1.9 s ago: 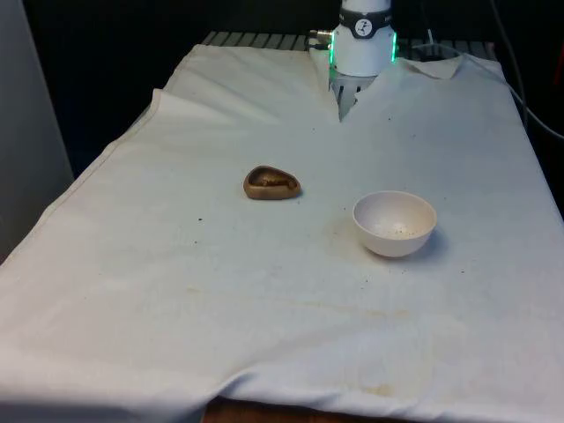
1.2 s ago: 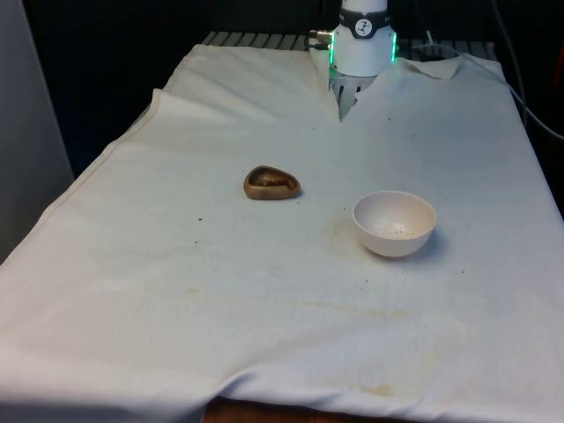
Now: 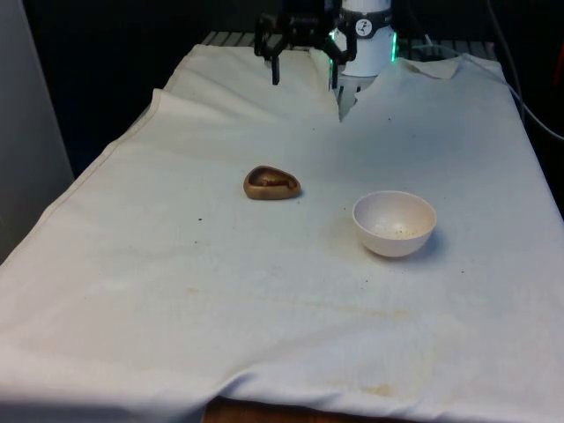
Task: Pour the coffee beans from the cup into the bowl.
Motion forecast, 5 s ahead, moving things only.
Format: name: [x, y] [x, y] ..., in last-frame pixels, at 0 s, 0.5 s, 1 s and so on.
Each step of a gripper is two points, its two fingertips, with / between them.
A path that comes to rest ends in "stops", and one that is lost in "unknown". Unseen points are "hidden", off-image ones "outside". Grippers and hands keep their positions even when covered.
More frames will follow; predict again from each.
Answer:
small brown wooden cup: [271, 183] [271, 183] [271, 183] [271, 183] [271, 183] [271, 183] [267, 183] [264, 181] [272, 172] [285, 164] [295, 168]
black two-finger gripper: [276, 84]/[334, 87] [253, 111]/[308, 115] [239, 138]/[293, 140] [229, 155]/[282, 158] [221, 165]/[273, 167] [212, 175]/[263, 174] [230, 182]/[248, 182] [235, 184]/[246, 182] [243, 176]/[253, 174] [254, 168]/[265, 167] [262, 171]/[273, 171]

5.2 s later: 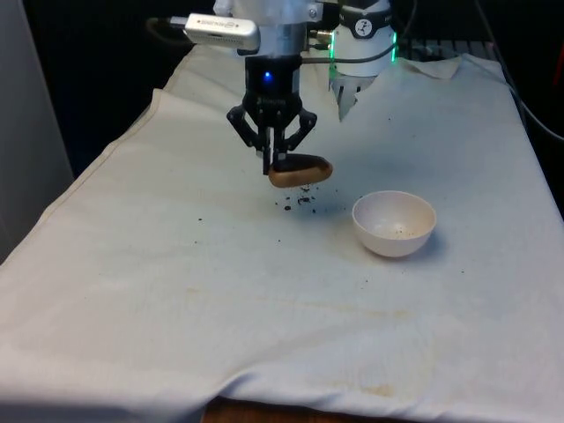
small brown wooden cup: [299, 170] [306, 175] [312, 175] [322, 174] [332, 175] [337, 174] [343, 171] [347, 167] [351, 163] [357, 162] [362, 161]
black two-finger gripper: [265, 174]/[276, 174] [272, 177]/[283, 177] [277, 176]/[288, 176] [285, 172]/[298, 174] [296, 170]/[308, 172] [303, 166]/[315, 168] [310, 158]/[322, 161] [316, 150]/[327, 154] [322, 143]/[332, 148] [329, 140]/[339, 146] [337, 137]/[345, 144]

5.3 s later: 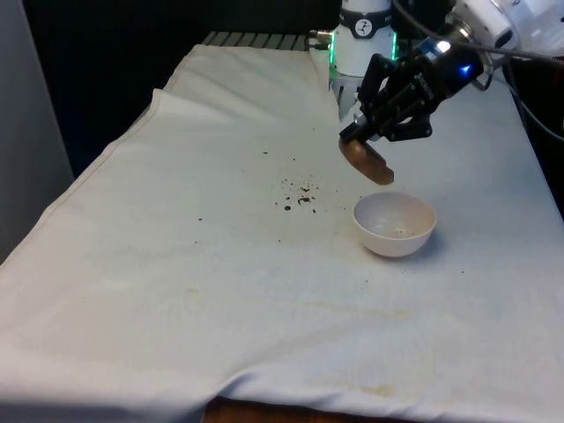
small brown wooden cup: [366, 160] [364, 158] [370, 158] [378, 154] [383, 145] [391, 133] [399, 123] [402, 118] [405, 114] [422, 97] [434, 84]
black two-finger gripper: [341, 136]/[349, 143] [342, 133]/[350, 140] [352, 133]/[359, 139] [363, 127]/[371, 134] [372, 117]/[380, 123] [384, 101]/[392, 107] [396, 90]/[404, 96] [402, 85]/[410, 91] [408, 79]/[416, 86] [427, 64]/[434, 71] [442, 49]/[449, 56]

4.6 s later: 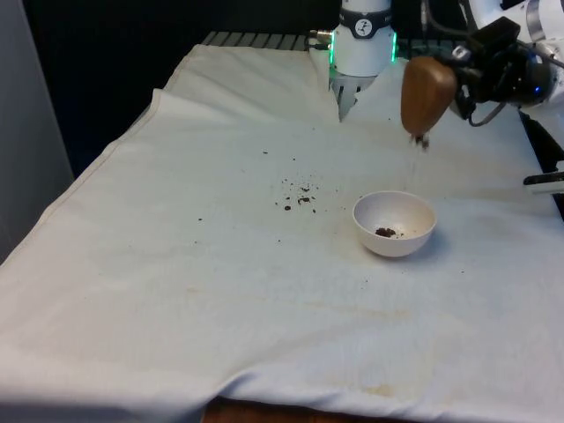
small brown wooden cup: [426, 93] [436, 82] [439, 76] [435, 80] [431, 83] [426, 88] [415, 96] [398, 99] [379, 100] [363, 104] [347, 108]
black two-finger gripper: [432, 60]/[439, 67] [445, 46]/[451, 54] [448, 39]/[454, 47] [444, 43]/[450, 51] [440, 47]/[446, 55] [433, 53]/[439, 60] [418, 59]/[424, 67] [397, 61]/[402, 70] [377, 61]/[382, 71] [359, 67]/[364, 77] [341, 73]/[346, 83]

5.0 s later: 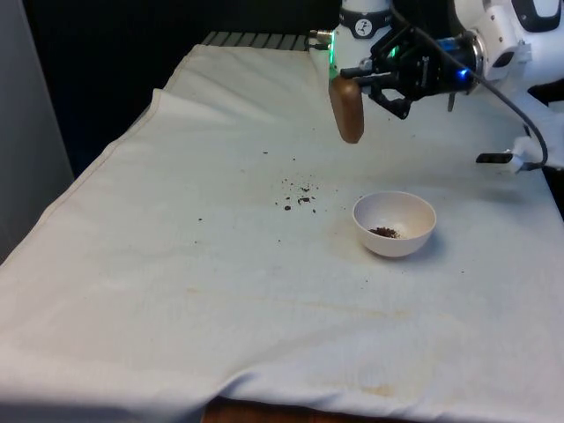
small brown wooden cup: [347, 108] [335, 118] [324, 128] [313, 135] [303, 143] [294, 149] [291, 154] [286, 159] [280, 165] [273, 169] [265, 170]
black two-finger gripper: [341, 73]/[346, 83] [327, 84]/[332, 93] [313, 94]/[318, 103] [300, 104]/[306, 112] [286, 113]/[293, 121] [276, 121]/[283, 129] [271, 128]/[279, 135] [265, 136]/[273, 142] [257, 143]/[265, 149] [248, 149]/[258, 155] [240, 152]/[250, 157]

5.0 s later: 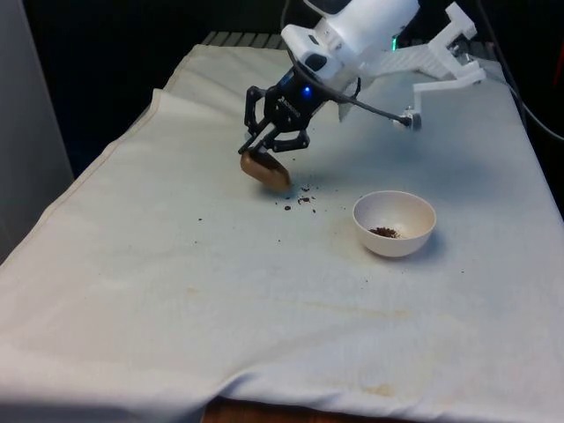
small brown wooden cup: [265, 170] [259, 165] [263, 165] [268, 164] [274, 165] [280, 166] [283, 167] [284, 167] [283, 172] [281, 178] [281, 178]
black two-finger gripper: [240, 152]/[250, 157] [232, 148]/[242, 152] [235, 150]/[246, 154] [241, 151]/[251, 156] [247, 154]/[257, 158] [252, 157]/[262, 161] [256, 160]/[265, 164] [256, 162]/[266, 165] [255, 162]/[268, 166] [246, 155]/[277, 166] [237, 143]/[286, 159]

